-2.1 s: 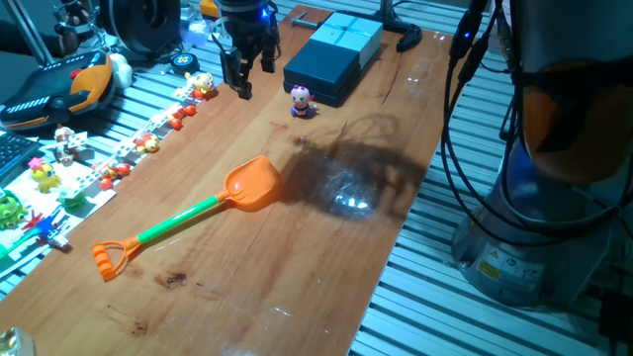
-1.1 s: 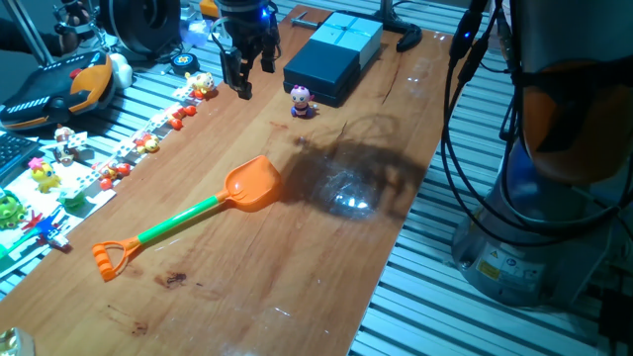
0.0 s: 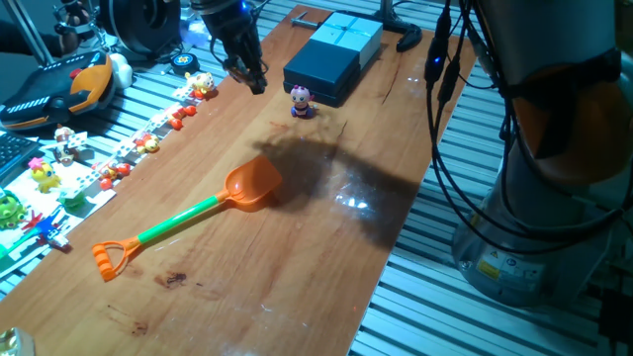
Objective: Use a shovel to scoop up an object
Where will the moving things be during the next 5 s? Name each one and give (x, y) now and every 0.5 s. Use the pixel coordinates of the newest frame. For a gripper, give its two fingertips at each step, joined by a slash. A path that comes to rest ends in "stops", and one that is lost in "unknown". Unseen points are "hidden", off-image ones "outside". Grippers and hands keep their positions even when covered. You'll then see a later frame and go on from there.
gripper: (260, 95)/(261, 92) (261, 93)/(261, 93) (261, 93)/(261, 93) (261, 93)/(261, 93) (260, 93)/(260, 93) (260, 93)/(260, 93) (248, 115)/(248, 115) (237, 150)/(237, 150) (225, 170)/(225, 170) (219, 176)/(219, 176) (217, 180)/(217, 180)

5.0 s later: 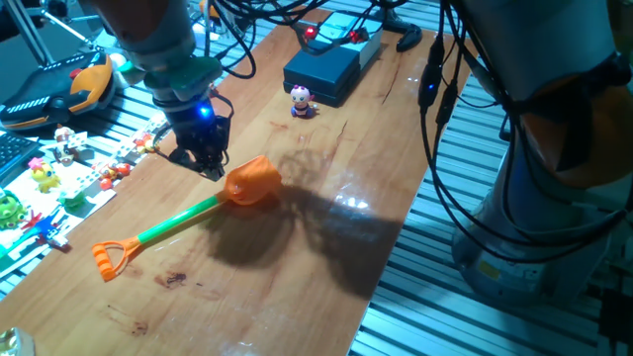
gripper: (217, 180)/(217, 180) (217, 181)/(217, 181) (216, 178)/(216, 178) (216, 178)/(216, 178) (216, 178)/(216, 178) (203, 186)/(209, 185) (191, 197)/(210, 198) (187, 203)/(204, 207) (186, 202)/(200, 208) stops

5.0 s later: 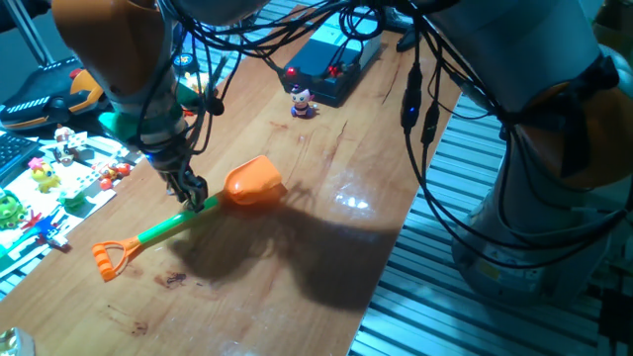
orange and green toy shovel: (193, 214) (193, 214) (193, 213) (192, 212) (191, 210) (192, 206) (198, 192) (205, 179) (212, 175) (219, 170) (225, 164)
gripper: (188, 204)/(199, 212) (182, 208)/(193, 218) (181, 214)/(192, 224) (180, 219)/(191, 229) (182, 220)/(190, 228) (185, 209)/(191, 213) (191, 199)/(198, 202) (202, 188)/(209, 190) (212, 183)/(219, 185) (218, 176)/(225, 178) (224, 171)/(231, 173)

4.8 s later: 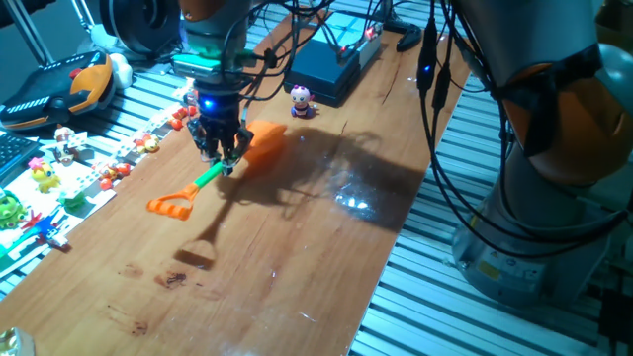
orange and green toy shovel: (222, 166) (231, 160) (237, 158) (243, 157) (243, 157) (240, 157) (240, 157) (246, 150) (255, 143) (264, 140) (271, 137)
gripper: (220, 174)/(227, 176) (229, 168)/(236, 170) (236, 166)/(243, 168) (242, 163)/(249, 165) (241, 163)/(249, 165) (238, 164)/(246, 166) (238, 164)/(245, 166) (240, 154)/(248, 155) (251, 149)/(258, 151) (260, 147)/(268, 149) (271, 143)/(278, 144)

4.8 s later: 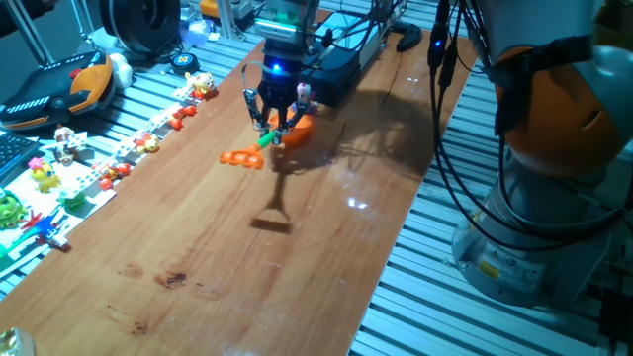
orange and green toy shovel: (269, 138) (273, 135) (277, 131) (278, 130) (278, 129) (273, 131) (265, 136) (256, 145) (250, 156) (250, 167) (250, 177)
small pink and purple figurine: (304, 99) (304, 98) (304, 96) (303, 95) (301, 95) (296, 96) (289, 97) (283, 106) (280, 119) (280, 133) (280, 146)
gripper: (267, 145)/(275, 147) (272, 140)/(279, 142) (274, 137)/(281, 138) (275, 136)/(283, 138) (274, 136)/(281, 138) (272, 137)/(279, 139) (262, 143)/(270, 145) (251, 150)/(259, 152) (246, 162)/(253, 165) (245, 174)/(252, 177) (245, 185)/(252, 189)

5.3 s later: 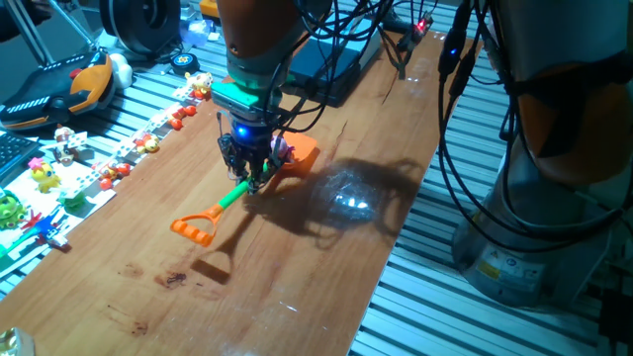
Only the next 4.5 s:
orange and green toy shovel: (249, 184) (248, 189) (248, 194) (248, 198) (248, 203) stops
gripper: (245, 190)/(252, 194) (245, 194)/(251, 198) (242, 196)/(253, 202) (241, 197)/(254, 203) (243, 183)/(252, 186) (251, 157)/(251, 157) (258, 142)/(258, 142) stops

